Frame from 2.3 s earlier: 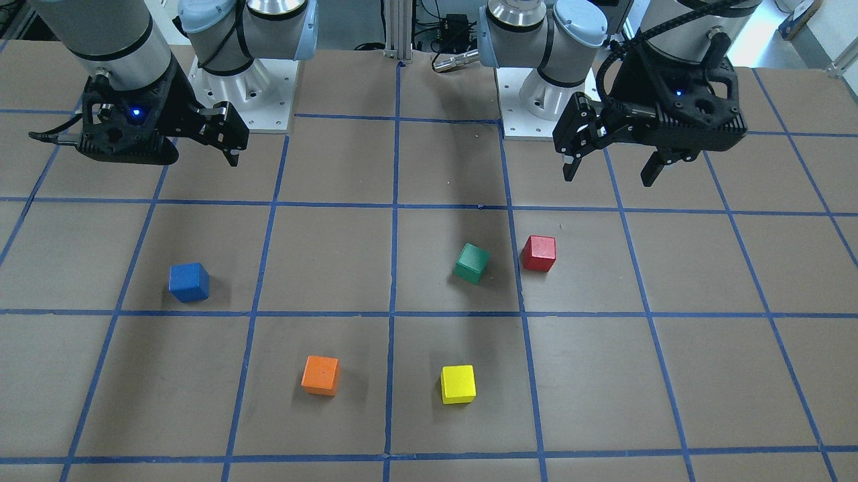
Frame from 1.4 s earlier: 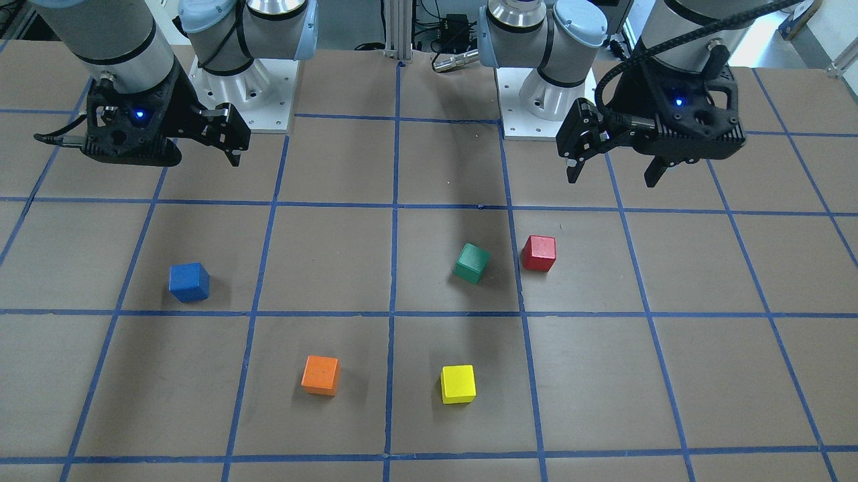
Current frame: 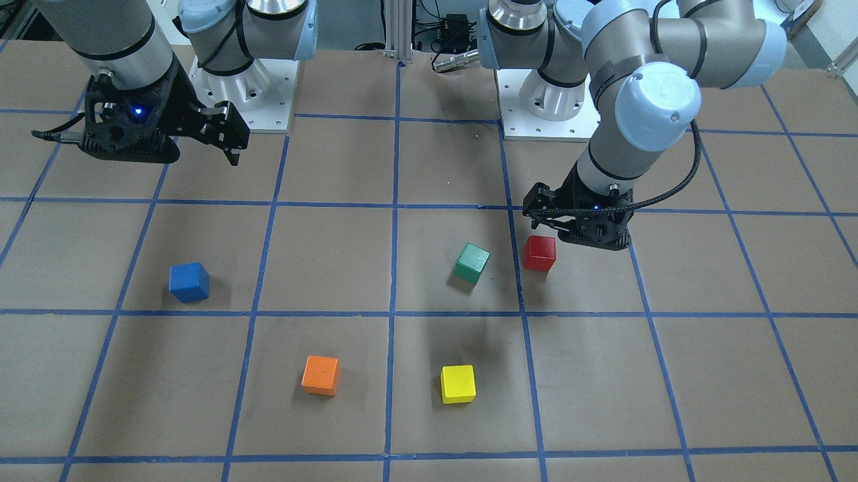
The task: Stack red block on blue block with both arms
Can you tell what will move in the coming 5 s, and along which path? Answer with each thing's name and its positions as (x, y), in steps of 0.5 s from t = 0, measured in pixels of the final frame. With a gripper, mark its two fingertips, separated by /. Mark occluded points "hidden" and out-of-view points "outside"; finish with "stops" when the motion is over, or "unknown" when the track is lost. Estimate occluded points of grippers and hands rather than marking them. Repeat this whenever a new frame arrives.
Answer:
red block: (539, 253) (539, 253) (539, 256) (539, 259) (539, 263) (472, 272) (418, 284) (402, 290) (399, 293) stops
robot's left gripper: (587, 233)/(536, 224) (577, 249)/(530, 241) (567, 256)/(523, 249) (555, 260)/(530, 256) (554, 265)/(527, 263) (489, 271)/(459, 271) (429, 287)/(400, 286) (412, 293)/(384, 292) (426, 299)/(376, 294) (507, 269)/(449, 262) (601, 196)/(534, 188)
robot's right gripper: (235, 161)/(169, 157) (235, 161)/(169, 157) (231, 161)/(165, 156) (233, 161)/(168, 156) (234, 162)/(169, 157) (234, 162)/(169, 158) (235, 162)/(170, 157) (235, 162)/(171, 157) (234, 164)/(170, 160) (231, 176)/(166, 171) (279, 237)/(216, 238)

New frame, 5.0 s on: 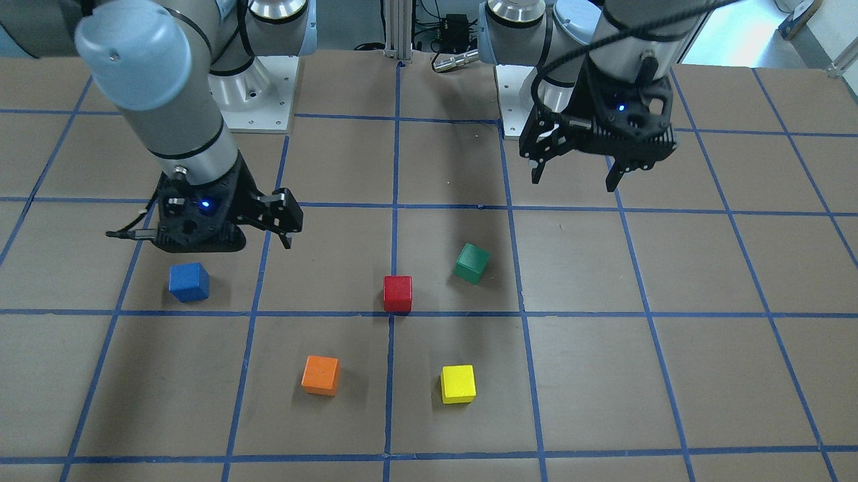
red block: (397, 295) (397, 295) (397, 295) (397, 295) (397, 295) (394, 293) (386, 291) (378, 288) (325, 280) (257, 269) (198, 257)
robot's left gripper: (605, 189)/(537, 182) (629, 176)/(561, 171) stops
robot's right gripper: (287, 243)/(224, 244) (362, 279)/(305, 281) (390, 284)/(337, 287) (405, 287)/(355, 292) (415, 291)/(366, 297) (415, 294)/(369, 301) (410, 302)/(379, 306) (403, 297)/(374, 301) (353, 291)/(320, 291) (259, 273)/(224, 274) (208, 265)/(173, 266)

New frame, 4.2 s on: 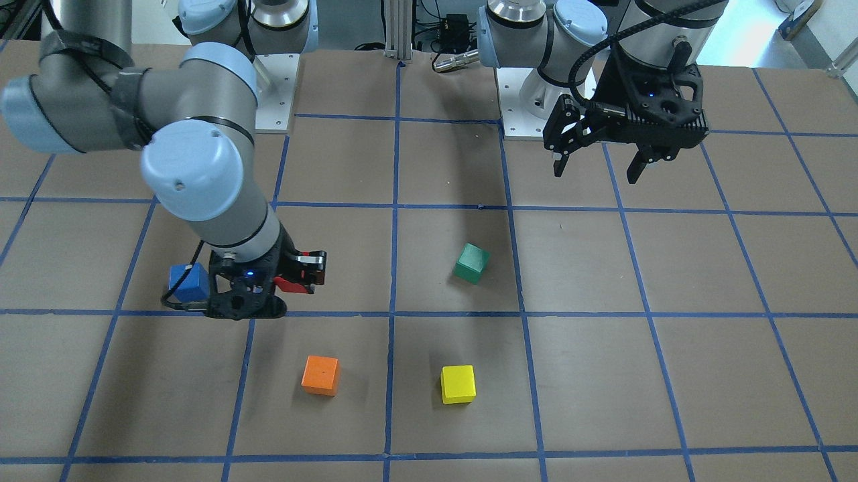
red block: (290, 276) (231, 264) (189, 257) (179, 259) (169, 262) (170, 265) stops
robot's right gripper: (312, 287)/(279, 287) (220, 263)/(184, 264) (200, 272)/(166, 275) (169, 267)/(137, 272) (183, 268)/(152, 274) (190, 282)/(158, 288) (189, 282)/(157, 288) (191, 280)/(159, 286) (195, 278)/(156, 285) (194, 273)/(139, 283) (172, 254)/(111, 262)

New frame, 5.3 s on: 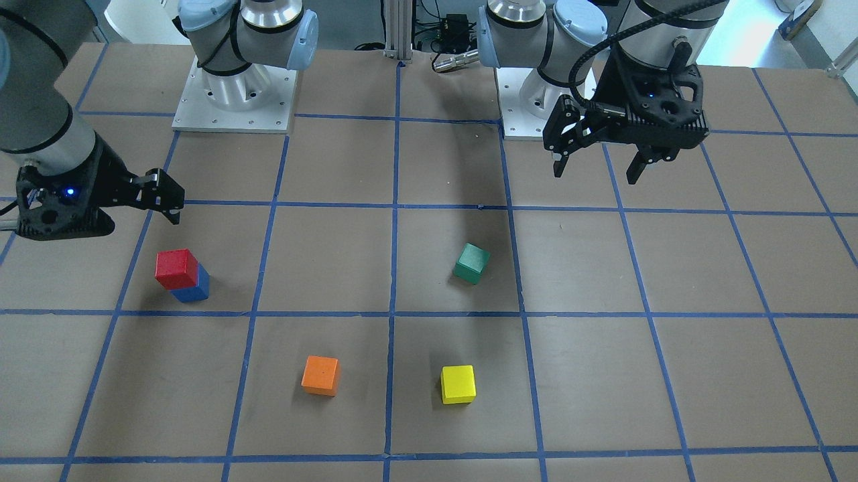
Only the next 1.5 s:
robot's right gripper: (177, 221)/(113, 227) (225, 200)/(157, 205) (222, 199)/(152, 197) (238, 195)/(172, 188)

